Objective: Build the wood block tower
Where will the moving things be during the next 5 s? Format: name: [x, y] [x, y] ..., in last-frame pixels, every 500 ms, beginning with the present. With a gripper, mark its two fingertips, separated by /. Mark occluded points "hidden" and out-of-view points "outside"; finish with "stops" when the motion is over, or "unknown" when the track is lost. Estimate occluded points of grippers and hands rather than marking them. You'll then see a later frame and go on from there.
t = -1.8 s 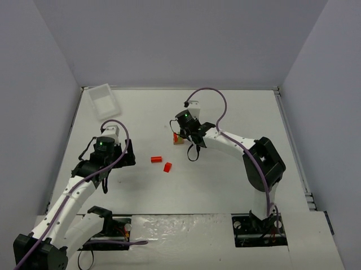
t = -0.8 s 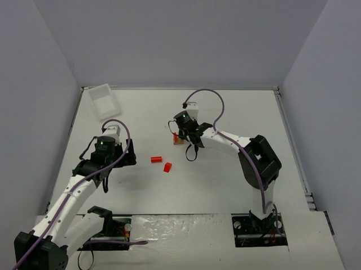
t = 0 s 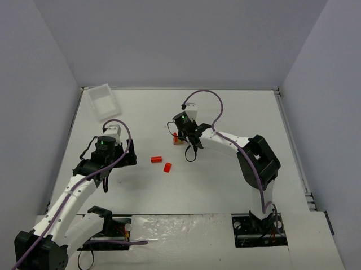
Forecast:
robot's left gripper: [116, 158]/[135, 156] [116, 158]/[136, 156] [116, 158]/[136, 156] [117, 158]/[136, 156] [117, 158]/[136, 156] [117, 158]/[136, 156] [117, 158]/[136, 156] [124, 156]/[139, 154] [145, 141]/[159, 138] [155, 138]/[169, 135] [159, 141]/[172, 138]
robot's right gripper: [182, 133]/[183, 133] [182, 133]/[183, 133] [182, 133]/[184, 133] [181, 134]/[183, 134] [180, 134]/[183, 134] [180, 133]/[183, 133] [180, 130]/[183, 130] [189, 123]/[192, 123] [192, 132]/[195, 131] [188, 133]/[193, 133] [186, 134]/[191, 133]

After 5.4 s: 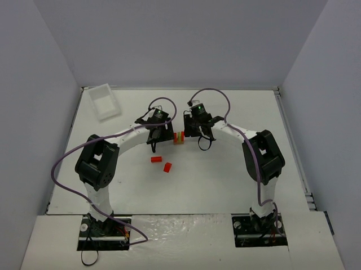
robot's left gripper: [159, 141]/[172, 138] [160, 138]/[173, 135] [161, 139]/[174, 136] [161, 138]/[174, 136] [161, 136]/[175, 134] [161, 136]/[175, 134] [161, 136]/[175, 134] [158, 137]/[174, 135] [156, 137]/[172, 135] [144, 133]/[162, 132] [147, 155]/[164, 154]
robot's right gripper: [185, 134]/[190, 133] [185, 134]/[190, 133] [184, 134]/[190, 133] [184, 134]/[189, 134] [184, 134]/[189, 134] [184, 134]/[189, 134] [184, 134]/[189, 134] [184, 134]/[189, 134] [187, 133]/[192, 133] [196, 125]/[203, 125] [208, 141]/[214, 141]

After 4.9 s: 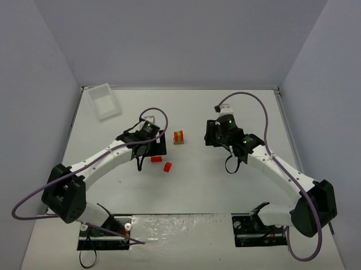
red cylinder block: [156, 159] [156, 159] [157, 160] hidden hidden [176, 123] [180, 119] [182, 118] [188, 120] [196, 124] hidden
robot's left gripper: [146, 153]/[163, 151] [149, 160]/[166, 158] [151, 161]/[165, 159] [154, 156]/[162, 155] [167, 140]/[174, 137] [177, 124]/[181, 118] [181, 120]/[184, 113] [182, 121]/[184, 114] [166, 130]/[175, 117] [111, 145]/[130, 139] [99, 159]/[120, 156]
robot's right gripper: [206, 138]/[213, 138] [213, 145]/[220, 145] [215, 149]/[222, 148] [213, 151]/[220, 150] [195, 134]/[202, 130] [177, 130]/[183, 124] [174, 123]/[180, 117] [177, 119]/[180, 117] [183, 122]/[186, 120] [200, 136]/[203, 135] [200, 144]/[203, 144]

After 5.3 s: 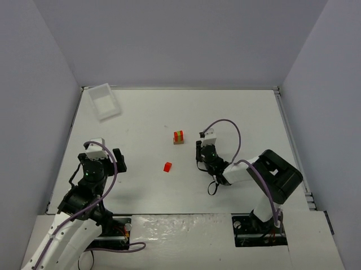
red cylinder block: hidden hidden [198, 152] [198, 152] [198, 152] [198, 152] [198, 152] [196, 151] [191, 134] [184, 122] [181, 128]
robot's left gripper: [101, 159]/[122, 156] [103, 157]/[124, 155] [104, 157]/[125, 155] [108, 159]/[128, 158] [109, 160]/[129, 159] [110, 160]/[131, 160] [111, 160]/[131, 160] [111, 160]/[131, 160] [112, 160]/[132, 160] [112, 155]/[132, 157] [112, 154]/[132, 157]
robot's right gripper: [198, 148]/[201, 148] [197, 152]/[200, 151] [195, 149]/[208, 147] [188, 138]/[201, 136] [192, 152]/[204, 150] [191, 151]/[201, 150] [194, 150]/[200, 150] [195, 149]/[198, 149] [189, 125]/[192, 125] [182, 122]/[185, 121] [178, 124]/[181, 123]

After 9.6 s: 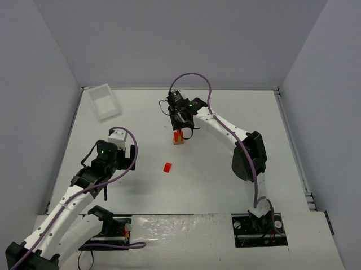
robot's left gripper: [113, 154]/[133, 157] [113, 154]/[133, 157] [113, 154]/[133, 157] [113, 154]/[133, 157] [113, 154]/[133, 157] [109, 152]/[130, 155] [100, 153]/[122, 153] [99, 153]/[121, 153] [100, 153]/[122, 153] [101, 153]/[122, 153] [103, 153]/[124, 153]
robot's right gripper: [176, 128]/[179, 127] [176, 128]/[179, 127] [176, 128]/[180, 127] [174, 129]/[182, 127] [178, 121]/[188, 119] [167, 165]/[178, 161] [165, 171]/[172, 170] [163, 165]/[172, 165] [166, 166]/[170, 166] [168, 165]/[171, 164] [168, 158]/[170, 154]

